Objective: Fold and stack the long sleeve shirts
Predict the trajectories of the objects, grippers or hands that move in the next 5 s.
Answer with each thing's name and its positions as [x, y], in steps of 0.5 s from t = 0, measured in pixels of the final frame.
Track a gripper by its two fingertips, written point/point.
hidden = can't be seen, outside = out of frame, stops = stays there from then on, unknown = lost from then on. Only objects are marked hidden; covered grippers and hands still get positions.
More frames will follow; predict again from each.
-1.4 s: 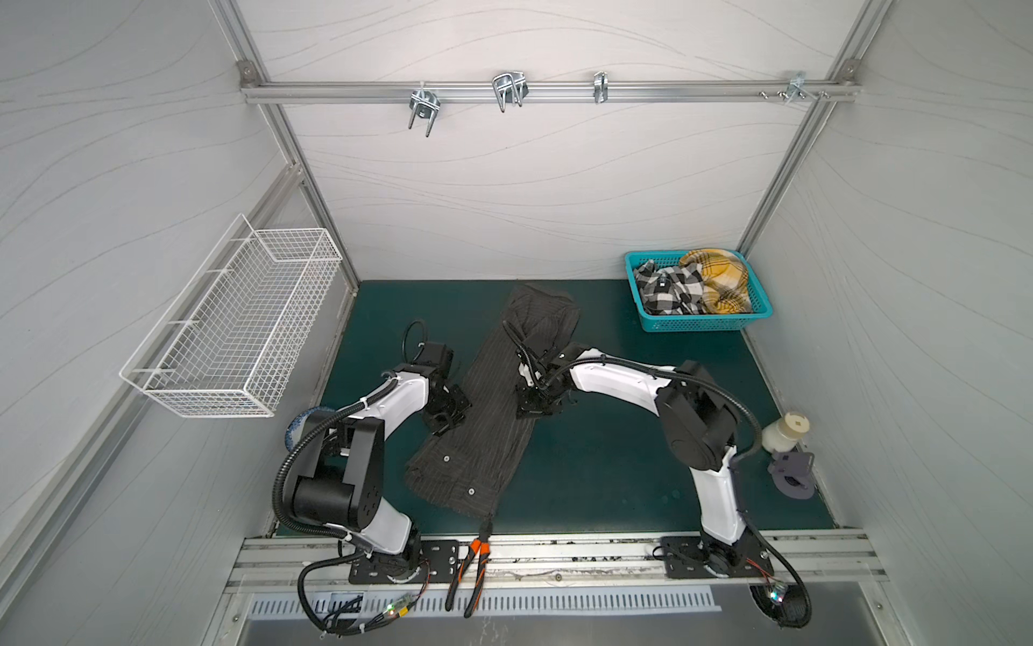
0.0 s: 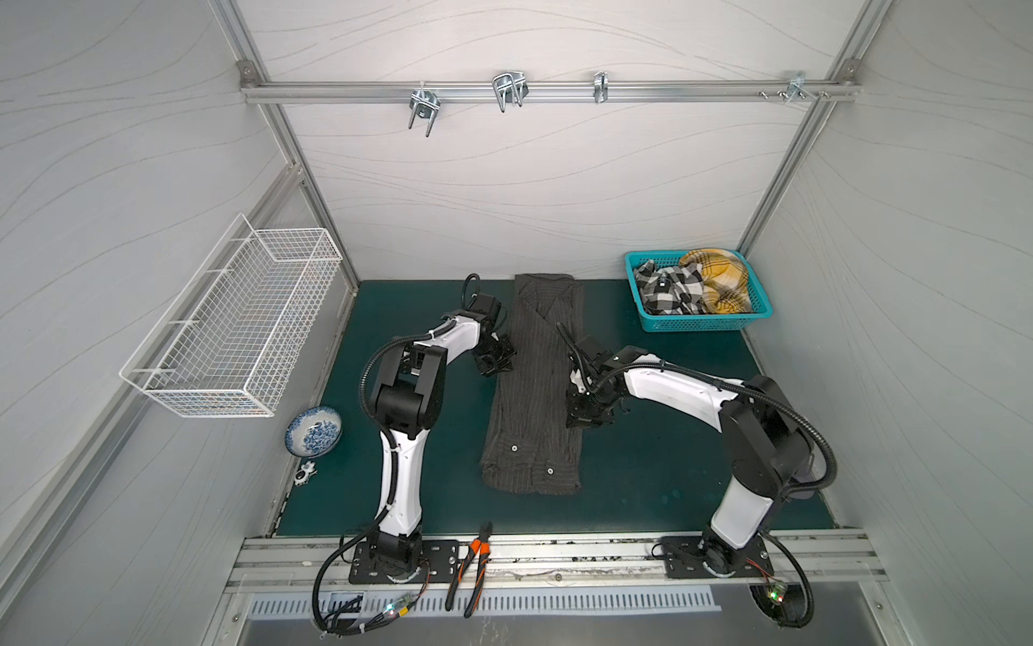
dark gray pinstriped shirt: [537, 391] [543, 391] [548, 392] [552, 392] [552, 392] [552, 392] [552, 392] [552, 392] [552, 392] [547, 407] [546, 411]
robot's left gripper: [512, 367]/[512, 367] [499, 384]/[511, 375] [489, 451]/[499, 444] [500, 453]/[517, 445] [498, 465]/[512, 455] [502, 473]/[514, 464] [510, 475]/[520, 468] [514, 475]/[514, 475] [512, 474]/[512, 474] [509, 494]/[509, 494] [509, 500]/[509, 500]
robot's right gripper: [567, 424]/[573, 425] [584, 426]/[615, 428] [597, 448]/[622, 454] [597, 452]/[618, 461] [598, 465]/[615, 473] [594, 468]/[610, 476] [591, 472]/[603, 478] [591, 473]/[601, 479] [597, 476]/[597, 476] [600, 485]/[601, 485] [605, 492]/[606, 493]

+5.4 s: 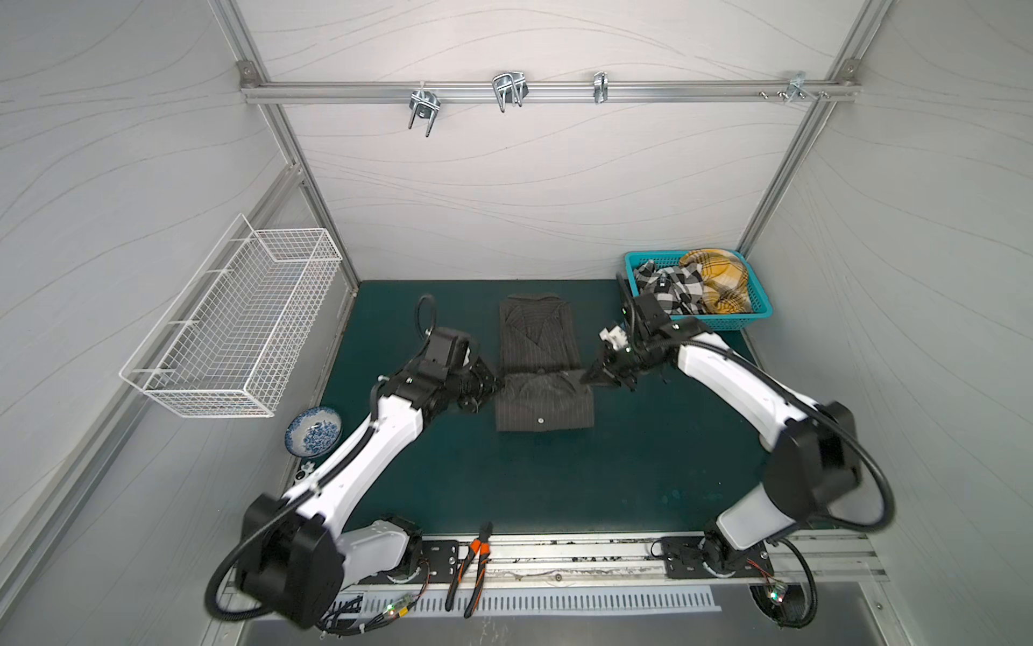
dark gray pinstriped shirt: [541, 367] [542, 368] [543, 370] [545, 378] [548, 395] stops
robot's left gripper: [504, 384]/[504, 384] [488, 338]/[501, 326] [514, 385]/[523, 380] [512, 428]/[522, 423] [521, 413]/[523, 412] [505, 408]/[524, 401] [479, 432]/[494, 420] [486, 468]/[505, 455] [491, 461]/[511, 447] stops
robot's right gripper: [583, 382]/[584, 382] [572, 331]/[589, 341] [569, 395]/[576, 397] [579, 451]/[586, 452] [578, 433]/[584, 435] [584, 427]/[603, 430] [607, 447]/[630, 452] [591, 461]/[613, 469] stops

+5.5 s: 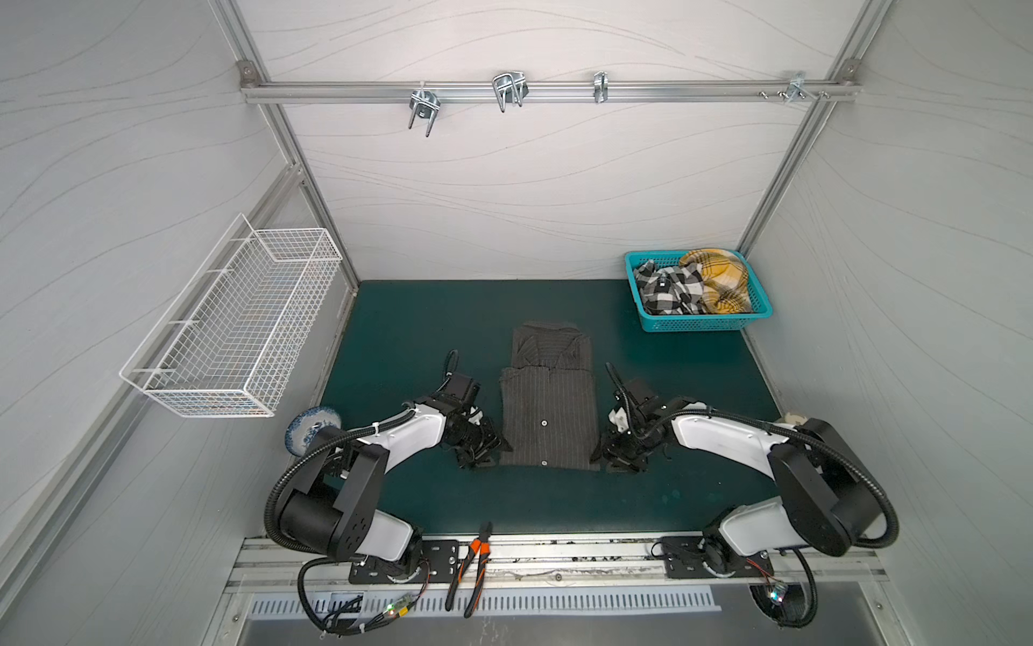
robot's left gripper: [496, 462]/[512, 450] [498, 461]/[510, 451] [497, 461]/[511, 450] [499, 462]/[509, 453] [498, 463]/[512, 452] [501, 465]/[510, 457] [508, 462]/[508, 462] [510, 470]/[510, 470] stops

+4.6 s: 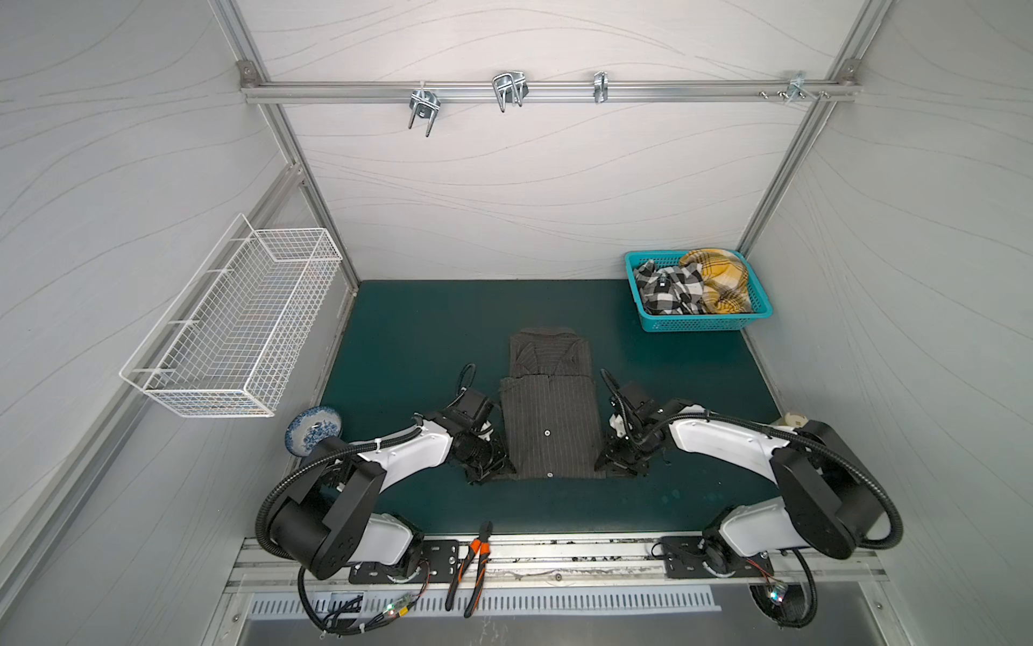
dark gray pinstriped shirt: [550, 405] [550, 405] [549, 405] [549, 405] [551, 411] [558, 410] [566, 376] [568, 362] [565, 369] [559, 384] [557, 389]
robot's left gripper: [511, 474]/[516, 471] [513, 472]/[514, 472] [511, 471]/[511, 471] [512, 471]/[512, 471] [513, 476]/[513, 475] [515, 485]/[515, 485] [536, 374]/[536, 373] [513, 340]/[525, 329] [537, 366]/[539, 365] [523, 410]/[529, 405] [496, 412]/[518, 397]
robot's right gripper: [596, 469]/[606, 473] [599, 469]/[599, 469] [598, 461]/[598, 461] [598, 461]/[598, 461] [600, 465]/[600, 465] [608, 478]/[609, 478] [616, 380]/[616, 380] [597, 312]/[613, 321] [590, 367]/[600, 370] [586, 398]/[601, 400] [597, 405]/[622, 412]

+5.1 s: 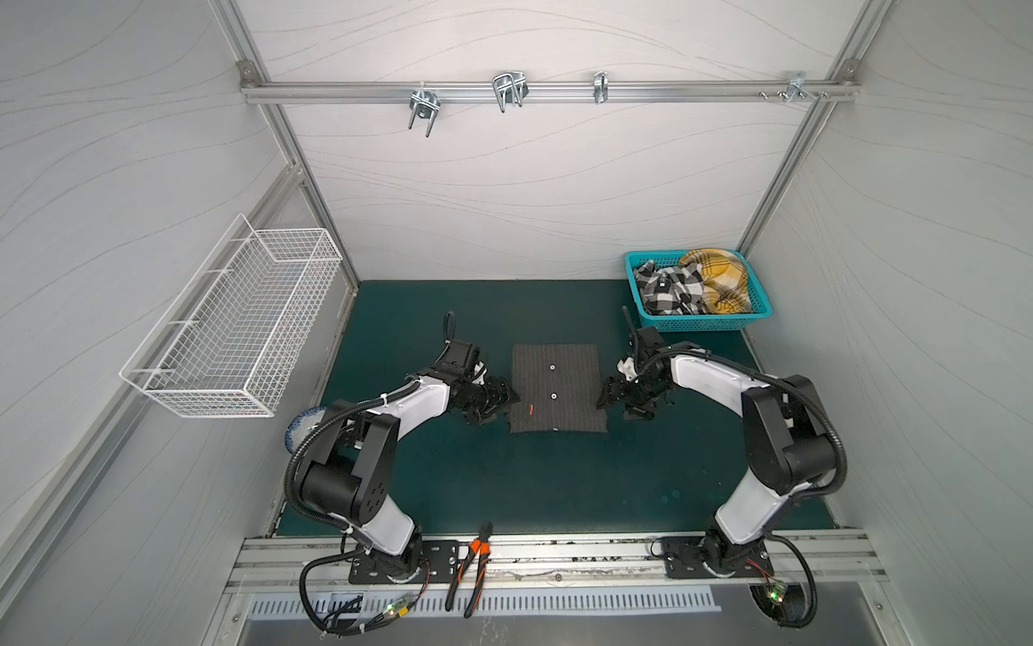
dark gray pinstriped shirt: [557, 389] [557, 389] [563, 388] [565, 388] [565, 389] [561, 389] [562, 390] [560, 394] [560, 394] [556, 404] [552, 412]
robot's left gripper: [497, 413]/[519, 398] [506, 407]/[522, 394] [523, 400]/[529, 394] [531, 404]/[531, 404] [527, 407]/[535, 395] [530, 407]/[530, 406] [529, 407]/[530, 406] [507, 405]/[521, 392] [523, 408]/[523, 408] [521, 417]/[525, 414] [518, 390]/[522, 387]
robot's right gripper: [598, 407]/[623, 415] [590, 406]/[612, 414] [589, 407]/[610, 415] [590, 404]/[612, 414] [597, 398]/[615, 409] [586, 405]/[599, 414] [587, 404]/[606, 414] [607, 400]/[625, 407] [595, 400]/[600, 402] [596, 420]/[599, 421] [596, 400]/[602, 401]

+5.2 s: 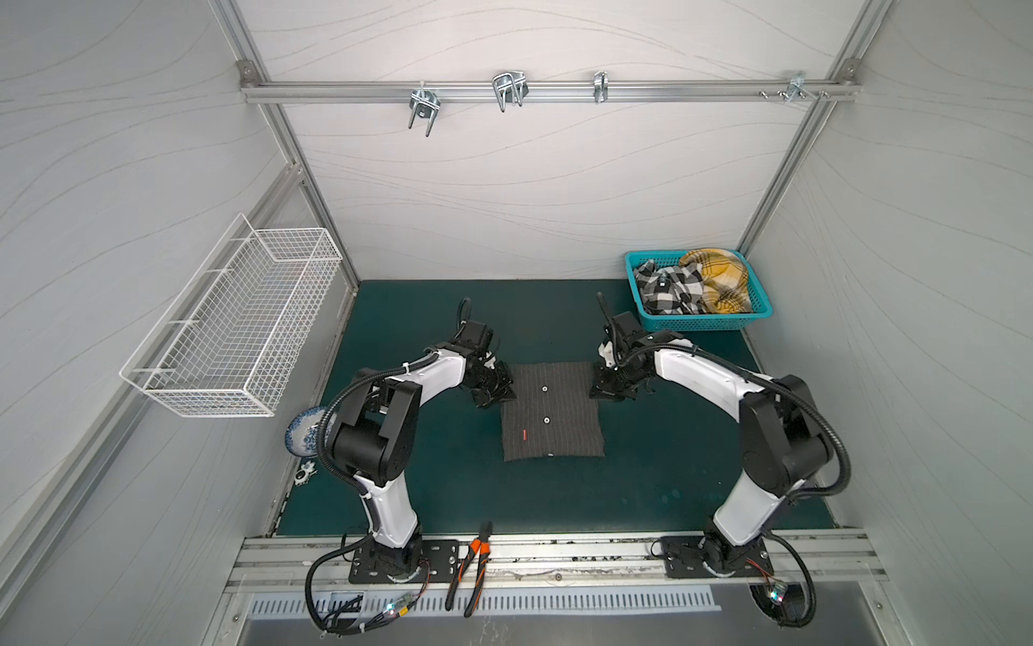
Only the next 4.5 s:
robot's left gripper: [514, 395]/[515, 395] [511, 400]/[516, 396] [486, 377]/[499, 371] [471, 429]/[487, 419] [478, 426]/[492, 417] [483, 435]/[496, 424] [487, 421]/[504, 405] [485, 420]/[506, 401] [488, 427]/[508, 406] [495, 423]/[512, 403]
robot's right gripper: [590, 396]/[596, 397] [585, 403]/[590, 404] [596, 378]/[615, 381] [613, 422]/[633, 426] [601, 391]/[622, 395] [606, 395]/[626, 402] [597, 402]/[617, 407] [602, 399]/[619, 403] [596, 410]/[608, 413] [587, 420]/[595, 422]

